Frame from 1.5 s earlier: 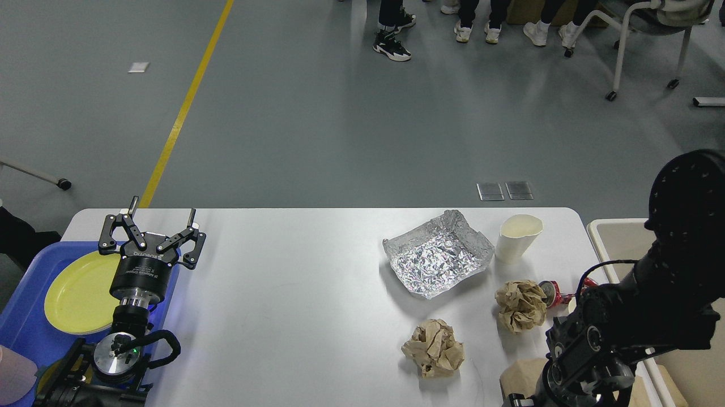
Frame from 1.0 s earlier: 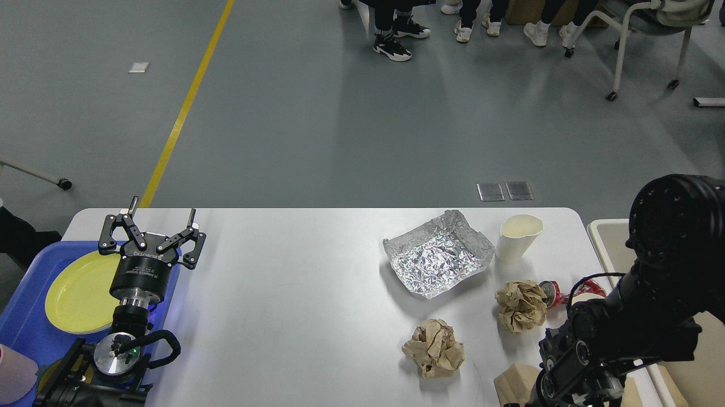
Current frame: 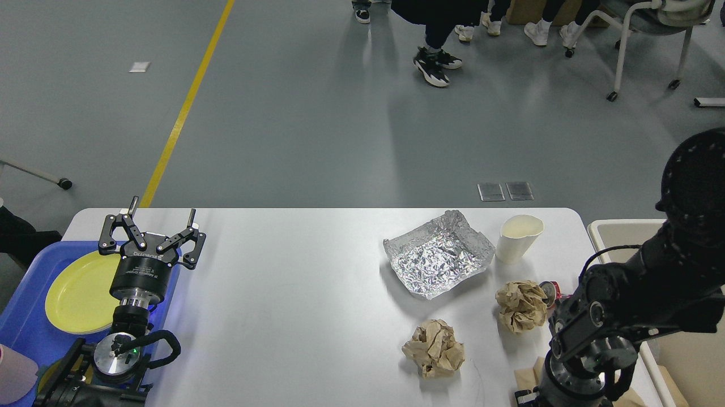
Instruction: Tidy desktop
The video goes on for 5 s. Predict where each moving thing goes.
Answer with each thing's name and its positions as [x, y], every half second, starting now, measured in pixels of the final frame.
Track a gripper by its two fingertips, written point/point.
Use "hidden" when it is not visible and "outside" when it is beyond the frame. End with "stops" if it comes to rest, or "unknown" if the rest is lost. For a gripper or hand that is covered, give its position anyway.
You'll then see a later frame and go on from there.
brown paper bag: [578, 393] [595, 338] [612, 283] [660, 263] [695, 277] [699, 303] [697, 320] [693, 333] [675, 356] [666, 367] [666, 367]
robot's right gripper: outside [589, 361]/[589, 361] [582, 258]/[582, 258] [642, 231]/[642, 231] [702, 266]/[702, 266] [711, 304]/[711, 304] [702, 328]/[702, 328] [670, 322]/[718, 352] [672, 314]/[721, 343] [662, 265]/[715, 289] [584, 201]/[649, 212]

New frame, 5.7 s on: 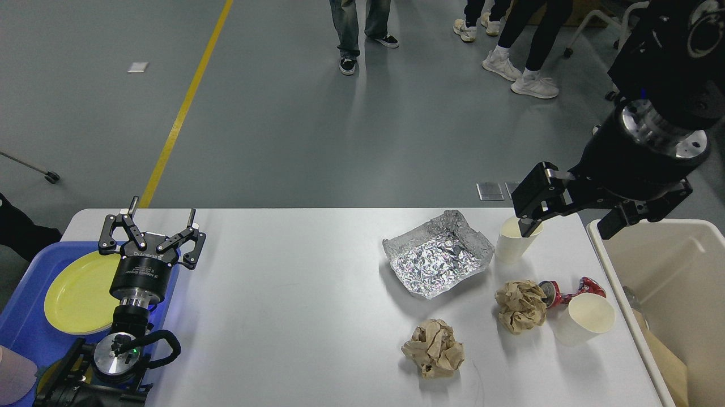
aluminium foil tray: [438, 254] [438, 254] [438, 254] [438, 254] [438, 254] [437, 255] [433, 257] [428, 259] [429, 248] [460, 235] [531, 235]
robot's right gripper: [526, 234]/[598, 234] [488, 218]/[546, 232] [459, 224]/[493, 254] [448, 251]/[472, 283] [439, 263]/[465, 292] [446, 272]/[467, 294] [453, 285]/[453, 285] [451, 287]/[451, 287] [457, 274]/[457, 274] [503, 247]/[503, 247] [550, 257]/[550, 257]

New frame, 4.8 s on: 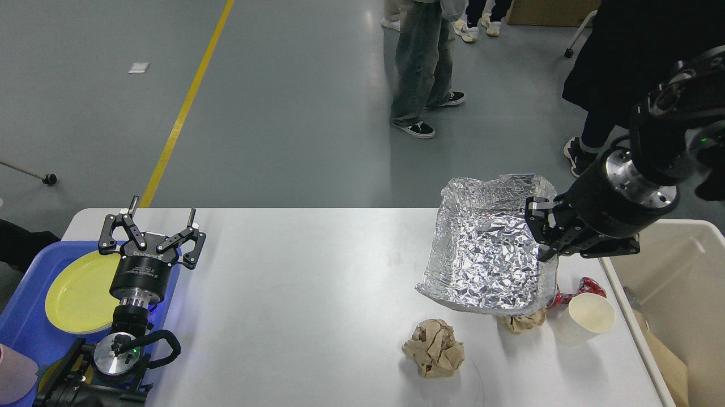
aluminium foil tray: [491, 245] [592, 219] [704, 258] [705, 305] [696, 327] [691, 341] [687, 351] [678, 356] stops
robot's right gripper: [542, 256]/[542, 256] [648, 242]/[648, 242] outside outside outside outside [704, 347]/outside [697, 346]/outside [713, 292]/outside [641, 226]/[709, 238] [546, 243]/[621, 240]

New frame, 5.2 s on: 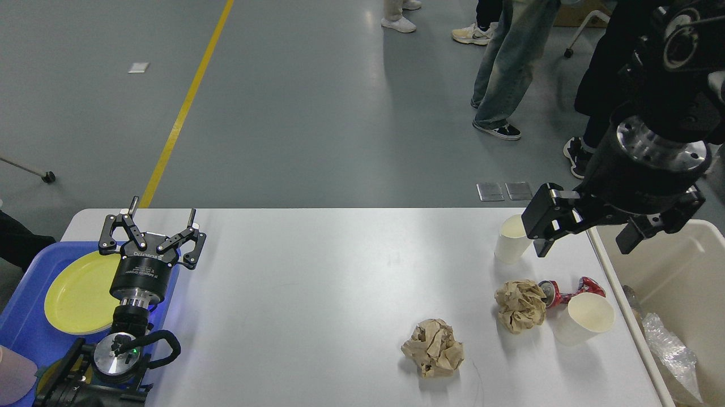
crumpled brown paper ball: [521, 306] [521, 306] [521, 306] [521, 306] [521, 306] [521, 305] [519, 302] [520, 299] [528, 279] [555, 254] [608, 239]
robot's right gripper: [542, 253]/[618, 249] [511, 268]/[581, 263] [455, 290]/[510, 286] [489, 295]/[537, 291] [496, 301]/[543, 302] [499, 303]/[544, 306] [517, 308]/[518, 309] [515, 310]/[515, 310] [522, 295]/[522, 295] [537, 260]/[537, 260] [584, 239]/[584, 239]

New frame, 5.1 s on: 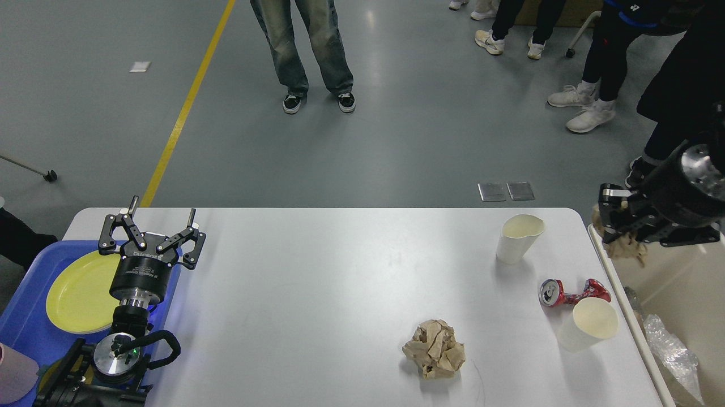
crumpled brown paper ball: [620, 236] [705, 281] [706, 329] [707, 347] [698, 350] [682, 361] stops
robot's right gripper: [612, 242]/[612, 242] outside [704, 348]/[704, 348] [676, 345]/[724, 378] [678, 338]/outside [693, 325]/outside [665, 255]/[722, 282] [556, 207]/[622, 217] [506, 249]/[575, 247] [464, 268]/[526, 264] [402, 323]/[450, 319]

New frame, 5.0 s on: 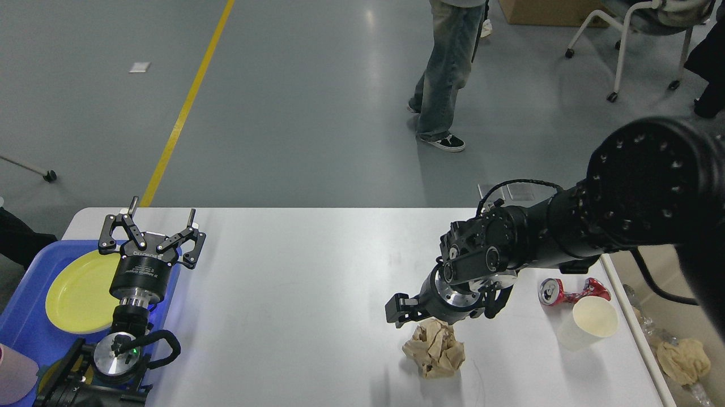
crumpled brown paper ball: [434, 348] [438, 350] [441, 359] [437, 362] [447, 354] [477, 321] [550, 262] [629, 260] [705, 311] [704, 353] [696, 358]
robot's right gripper: [402, 322]/[450, 318] [417, 335]/[462, 333] [421, 348]/[463, 346] [437, 356]/[442, 355] [439, 362]/[439, 362] [478, 309]/[478, 309] [540, 258]/[540, 258] [658, 253]/[658, 253] [724, 309]/[724, 309] [709, 354]/[709, 354] [686, 349]/outside

